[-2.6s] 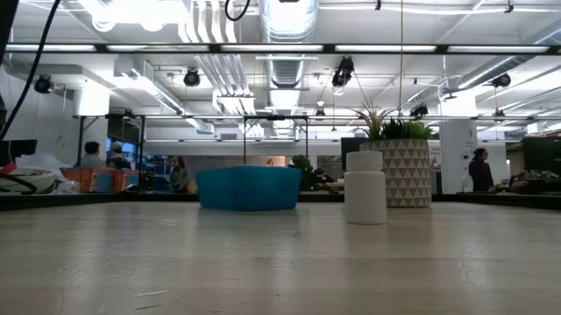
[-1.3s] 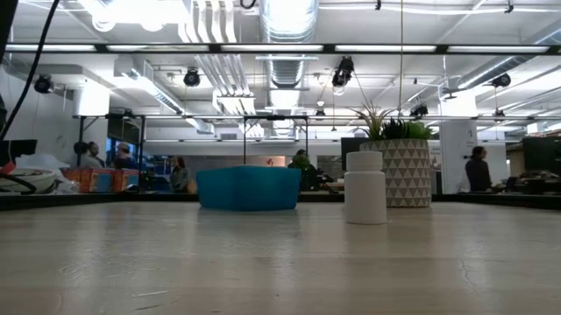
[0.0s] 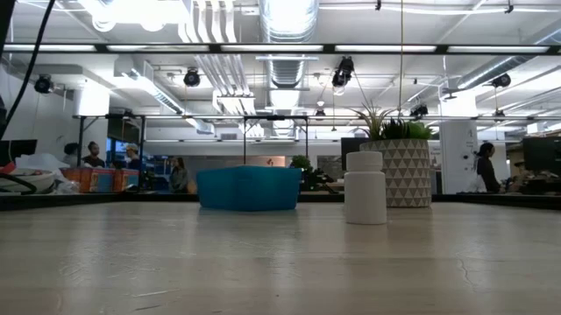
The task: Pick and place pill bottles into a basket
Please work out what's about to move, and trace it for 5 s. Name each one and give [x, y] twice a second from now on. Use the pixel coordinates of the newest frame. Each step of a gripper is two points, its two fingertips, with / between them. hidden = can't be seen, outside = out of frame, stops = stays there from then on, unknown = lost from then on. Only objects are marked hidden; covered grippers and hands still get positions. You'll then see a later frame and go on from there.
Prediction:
robot's right gripper: outside outside outside outside outside outside outside outside outside outside [351, 22]/[349, 26]

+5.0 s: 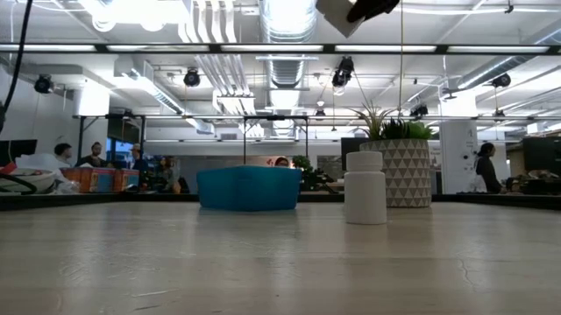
white pill bottle: [337, 11] [325, 11] [317, 10] [317, 10] [317, 10] [318, 10] [315, 18] [270, 63] [248, 95] [235, 122] [221, 150]
robot's left gripper: outside [312, 4]/outside [310, 13]/outside [311, 12]/[311, 2] [314, 6]/outside [314, 4]/outside [313, 7]/[313, 0] [268, 58]/[267, 54] [235, 97]/[235, 95] [221, 125]/[221, 124] [219, 140]/[221, 140]
robot's right gripper: [351, 22]/[349, 26] [336, 20]/[335, 24] [332, 18]/[330, 23] [332, 18]/[330, 22] [332, 18]/[330, 22] [332, 18]/[330, 22] [333, 11]/[330, 21] outside outside outside outside

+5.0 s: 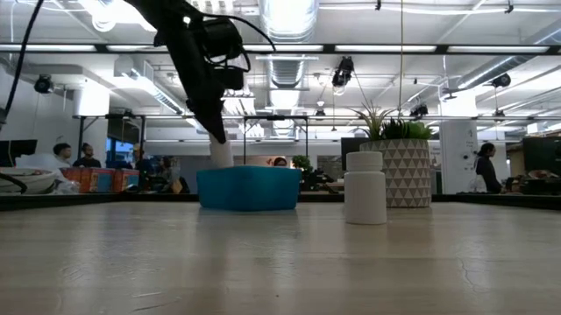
robot's left gripper: [219, 140]/[221, 140] [217, 157]/[218, 158] [218, 168]/[219, 168] [218, 172]/[219, 172] [227, 140]/[229, 138] [264, 66]/[260, 57] [325, 70]/[325, 59] [351, 91]/[351, 72] [352, 102]/[352, 86] [360, 129]/[362, 118] [365, 149]/[366, 140]
robot's right gripper: outside outside/[391, 2] outside/[390, 4] outside/[390, 4] outside/[394, 7] [406, 32]/[406, 46] [415, 76]/[414, 92] [424, 100]/[421, 111] [428, 99]/[427, 110] [425, 94]/[427, 105] [428, 93]/[429, 104]

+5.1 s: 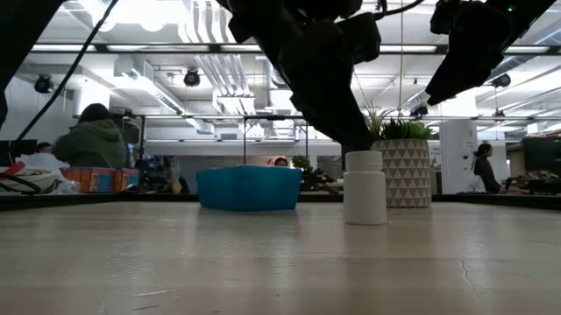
white pill bottle: [365, 188] [365, 188] [365, 188] [365, 188] [365, 188] [368, 176] [348, 151] [312, 112] [262, 102] [234, 125] [231, 139]
robot's left gripper: [364, 150]/[364, 142] [361, 154]/[362, 146] [362, 166]/[362, 160] [363, 166]/[364, 162] [362, 166]/[363, 164] [363, 165]/[363, 163] [349, 129]/[351, 125] [314, 101]/[317, 96] [261, 84]/[264, 80] [232, 108]/[235, 107] [231, 124]/[235, 124]
robot's right gripper: [428, 93]/[429, 104] [428, 93]/[429, 104] [427, 93]/[429, 104] [427, 93]/[429, 104] [427, 93]/[429, 104] [427, 93]/[429, 104] [427, 92]/[429, 103] [429, 80]/[431, 94] [431, 72]/[433, 88] stops

